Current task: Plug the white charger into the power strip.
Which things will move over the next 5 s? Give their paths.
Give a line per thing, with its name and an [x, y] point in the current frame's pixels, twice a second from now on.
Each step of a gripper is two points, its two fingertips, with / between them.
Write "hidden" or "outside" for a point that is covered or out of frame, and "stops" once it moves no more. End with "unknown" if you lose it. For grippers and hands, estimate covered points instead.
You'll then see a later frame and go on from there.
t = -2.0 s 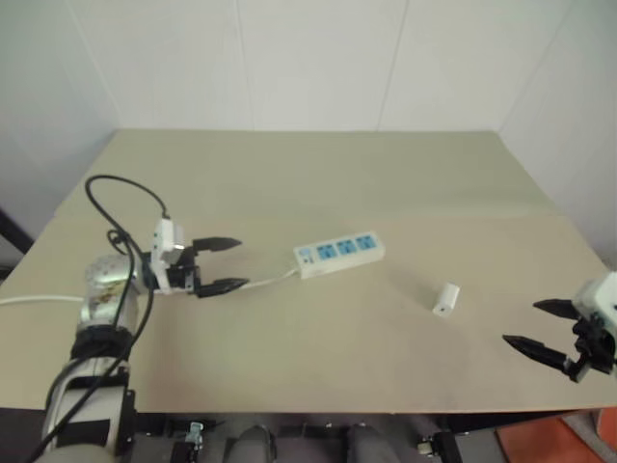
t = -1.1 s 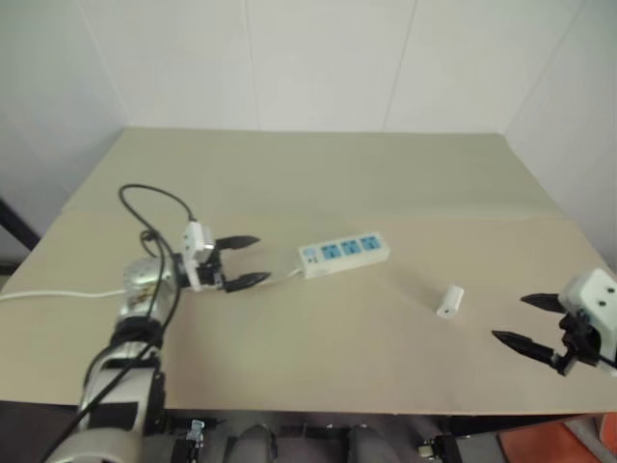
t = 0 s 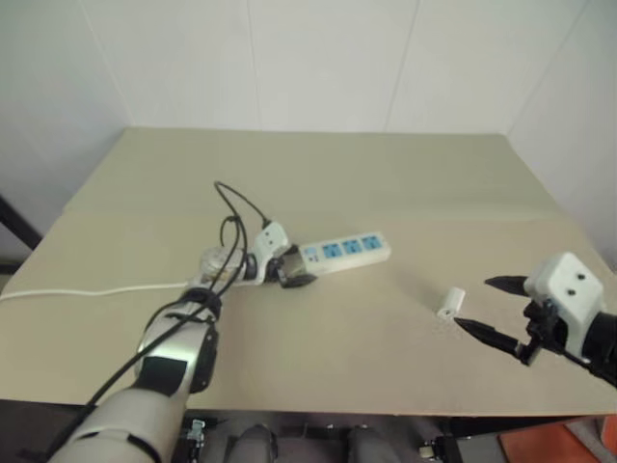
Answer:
white power strip: [345, 254] [341, 257] [319, 284] [321, 293] [321, 293] [322, 294] [325, 302] [328, 306] stops
left gripper: [299, 248]/[317, 278] [298, 253]/[311, 280] [273, 281]/[286, 310] [282, 279]/[290, 316] [287, 279]/[291, 316] [294, 279]/[300, 316] [295, 283]/[300, 319] [297, 286]/[301, 321] [298, 288]/[302, 324] stops
right gripper: [484, 282]/[453, 319] [475, 287]/[447, 324] [462, 294]/[434, 331] [455, 287]/[430, 323] [461, 290]/[435, 326] [464, 285]/[437, 321] [468, 284]/[446, 324] [458, 285]/[463, 322] [433, 299]/[468, 321] [420, 302]/[461, 317] [418, 303]/[458, 317]

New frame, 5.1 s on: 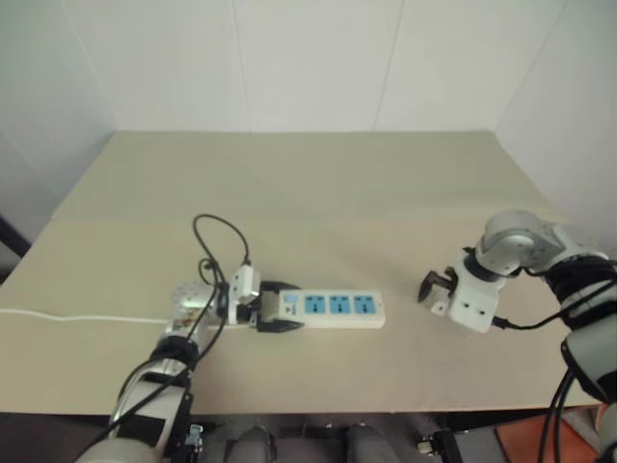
white power strip: [332, 310] [333, 310] [340, 313] [344, 317] stops
white charger: [446, 300] [438, 289] [403, 247] [341, 245] [329, 277] [325, 289] [326, 291] [329, 296] stops
left gripper: [301, 288]/[306, 325] [303, 288]/[307, 325] [309, 291]/[312, 328] [314, 293]/[315, 330] stops
right gripper: [417, 303]/[458, 316] [423, 295]/[440, 302] [388, 239]/[393, 255] [332, 224]/[326, 240] [320, 258]/[314, 273] [315, 271]/[310, 285] [317, 274]/[312, 288] [320, 278]/[316, 293] [320, 282]/[316, 298] [322, 282]/[317, 305] [325, 279]/[319, 313]

